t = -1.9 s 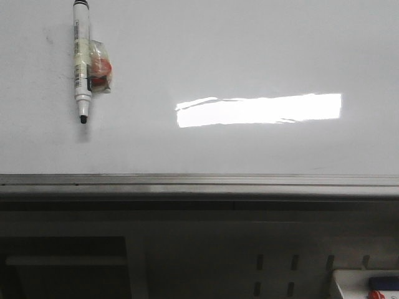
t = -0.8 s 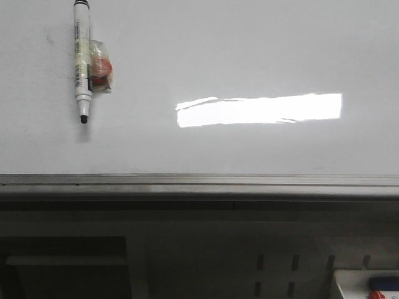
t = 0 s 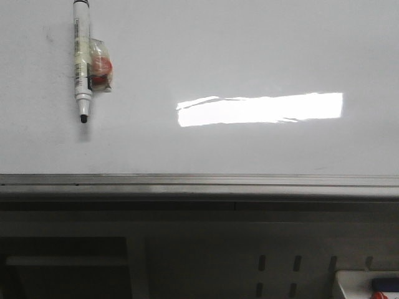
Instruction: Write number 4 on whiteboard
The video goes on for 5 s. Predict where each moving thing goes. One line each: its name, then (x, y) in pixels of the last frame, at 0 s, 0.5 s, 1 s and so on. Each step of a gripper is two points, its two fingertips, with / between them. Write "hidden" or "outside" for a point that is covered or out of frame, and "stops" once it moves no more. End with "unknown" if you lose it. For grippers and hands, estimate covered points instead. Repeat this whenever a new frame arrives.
white marker with taped red magnet: (85, 62) (85, 62) (85, 62) (88, 62) (81, 64) (69, 66) (56, 69) stops
left black gripper: outside outside (53, 67)/(10, 96) (86, 83)/(50, 102) (78, 89)/(55, 112) (42, 90)/(39, 125) (7, 90)/(22, 137) (7, 90)/(22, 137) (9, 95)/(21, 137) (9, 95)/(20, 138) (17, 30)/(1, 82)
right black gripper: outside outside outside outside outside outside outside (12, 72)/(90, 53) (32, 80)/(62, 72) stops

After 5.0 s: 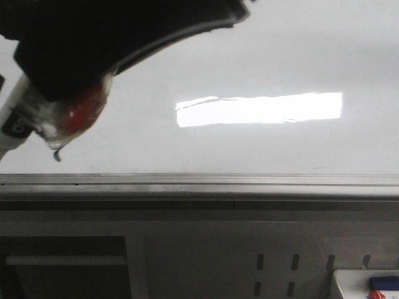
white marker with taped red magnet: (57, 71) (196, 42) (244, 16) (264, 19) (244, 38) (231, 51) (199, 82) (191, 91) (244, 90) (261, 68) (269, 46)
left black gripper: (17, 30)/(1, 82) (5, 7)/(0, 53) outside outside outside outside outside outside outside outside outside
right black gripper: (34, 78)/(62, 72) (192, 36)/(207, 39) (243, 14)/(255, 14) (262, 17)/(272, 19) (239, 38)/(251, 39) (224, 52)/(236, 51) (190, 86)/(204, 83) (181, 95)/(196, 92) (237, 90)/(251, 88) (255, 68)/(268, 67) (264, 45)/(276, 46)

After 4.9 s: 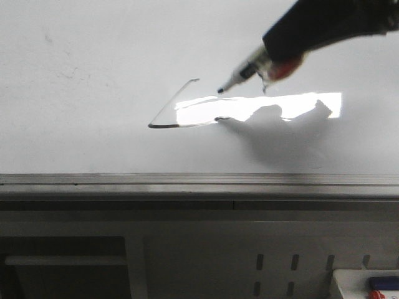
white marker with taped red magnet: (274, 50) (247, 29) (239, 50) (237, 86) (226, 105) (180, 52) (134, 0) hidden hidden hidden hidden
right black gripper: (269, 50)/(282, 50) (241, 25)/(254, 27) (233, 49)/(246, 48) (232, 84)/(245, 83) (231, 113)/(244, 111) outside outside outside outside outside outside

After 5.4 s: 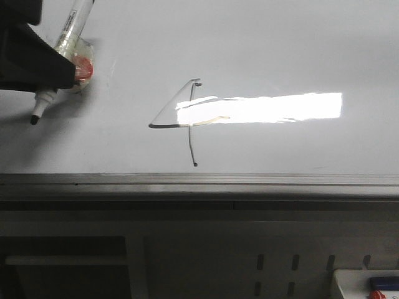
white marker with taped red magnet: (69, 52) (72, 66) (72, 69) (72, 69) (72, 68) (69, 71) (66, 73) stops
left black gripper: (72, 77)/(55, 82) (83, 89)/(69, 93) (88, 94)/(73, 98) (88, 94)/(73, 98) (91, 95)/(65, 100) (106, 88)/(64, 100) (121, 82)/(62, 101) outside outside outside outside

